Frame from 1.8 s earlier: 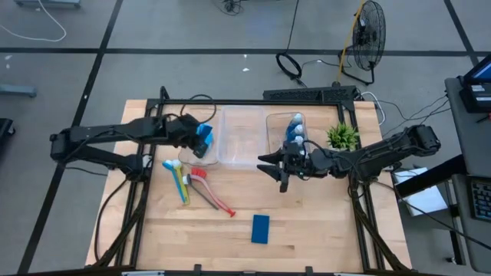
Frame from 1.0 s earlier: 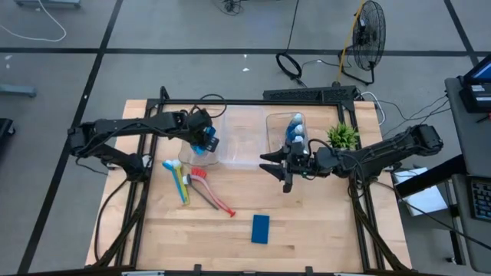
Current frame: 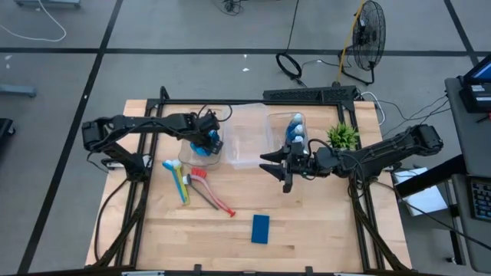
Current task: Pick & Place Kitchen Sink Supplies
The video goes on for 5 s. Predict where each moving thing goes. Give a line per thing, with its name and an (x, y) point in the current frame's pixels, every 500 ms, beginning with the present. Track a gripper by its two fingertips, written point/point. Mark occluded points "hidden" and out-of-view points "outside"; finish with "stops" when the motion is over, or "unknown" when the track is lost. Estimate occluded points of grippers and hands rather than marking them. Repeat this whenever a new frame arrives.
robot's left gripper: (208, 144)/(212, 145) (203, 146)/(212, 149) (201, 140)/(209, 143) (191, 140)/(196, 145) (193, 153)/(188, 163) (188, 165)/(177, 175) (184, 194)/(188, 199) (173, 194)/(183, 198) (185, 181)/(193, 188) (184, 173)/(190, 180) (183, 174)/(189, 181)
robot's right gripper: (259, 164)/(260, 157) (262, 160)/(262, 152) (270, 152)/(269, 144) (275, 171)/(274, 162) (283, 185)/(280, 177) (287, 197)/(284, 188) (287, 199)/(284, 190) (287, 199)/(284, 190) (285, 209)/(282, 200) (282, 229)/(279, 220) (278, 237)/(278, 229)

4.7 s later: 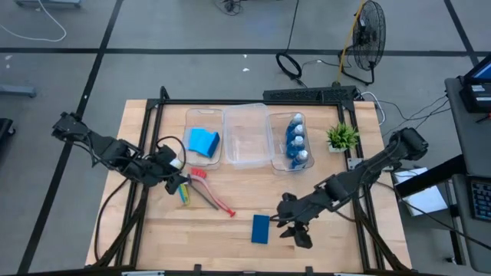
robot's right gripper: (280, 237)/(278, 228) (276, 235)/(277, 228) (273, 229)/(277, 224) (269, 225)/(273, 222) (266, 230)/(269, 226) (258, 234)/(262, 228) (260, 235)/(264, 230) (260, 229)/(263, 223) (265, 226)/(265, 218) (266, 225)/(266, 217) (273, 219)/(274, 211)

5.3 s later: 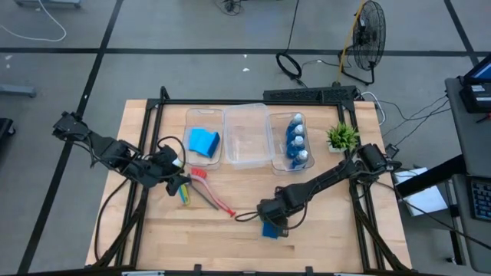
blue sponge with dark scouring pad: (271, 224) (285, 217) (285, 217) (285, 217) (284, 216) (284, 215) (285, 215) (278, 208) (269, 199) (258, 182) (256, 176)
robot's left gripper: (186, 173)/(191, 180) (186, 171)/(192, 179) (186, 170)/(192, 178) (187, 169)/(192, 177) (187, 167)/(192, 176) (187, 166)/(193, 174) (187, 165)/(193, 174) (187, 166)/(193, 174) (195, 167)/(199, 177) (207, 169)/(209, 179) (231, 168)/(233, 178)
robot's right gripper: (282, 216)/(282, 209) (289, 215)/(291, 208) (289, 226)/(296, 219) (283, 228)/(295, 226) (281, 218)/(292, 217) (289, 214)/(298, 212) (296, 213)/(299, 212) (293, 206)/(293, 206) (279, 201)/(279, 201) (264, 182)/(264, 182) (262, 173)/(262, 173)

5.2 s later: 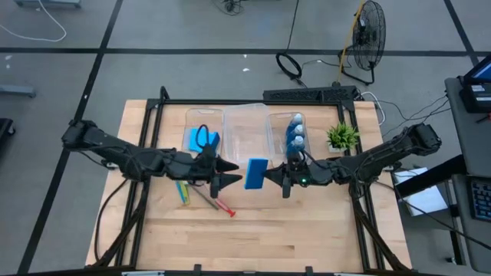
blue sponge with dark scouring pad: (255, 173) (255, 172) (255, 171) (253, 169) (233, 158) (205, 138) (195, 131) (197, 131) (198, 134) (199, 137) (199, 138)
robot's left gripper: (240, 168)/(242, 177) (251, 167)/(253, 176) (255, 167)/(257, 173) (256, 171)/(256, 171) (237, 159)/(237, 159) (207, 135)/(207, 135) (197, 127)/(197, 127) (201, 129)/(202, 129) (209, 133)/(209, 133) (206, 136)/(208, 137) (204, 135)/(211, 138)
robot's right gripper: (262, 173)/(262, 173) (262, 172)/(262, 172) (261, 171)/(261, 171) (261, 172)/(262, 171) (260, 177)/(262, 172) (260, 179)/(261, 173) (263, 192)/(263, 184) (266, 200)/(265, 193) stops

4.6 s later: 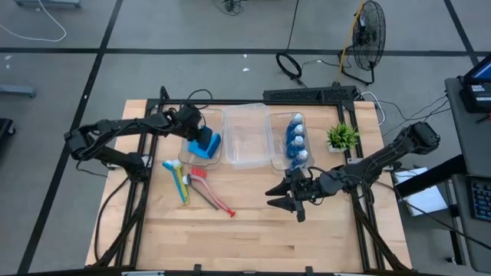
robot's left gripper: (205, 137)/(208, 138) (203, 134)/(211, 137) (197, 135)/(204, 138) (200, 158)/(202, 161) (198, 182)/(200, 185) (195, 196)/(197, 199) (172, 190)/(178, 192) (171, 182)/(177, 184) (170, 180)/(177, 181) (168, 181)/(175, 181) (171, 177)/(177, 176)

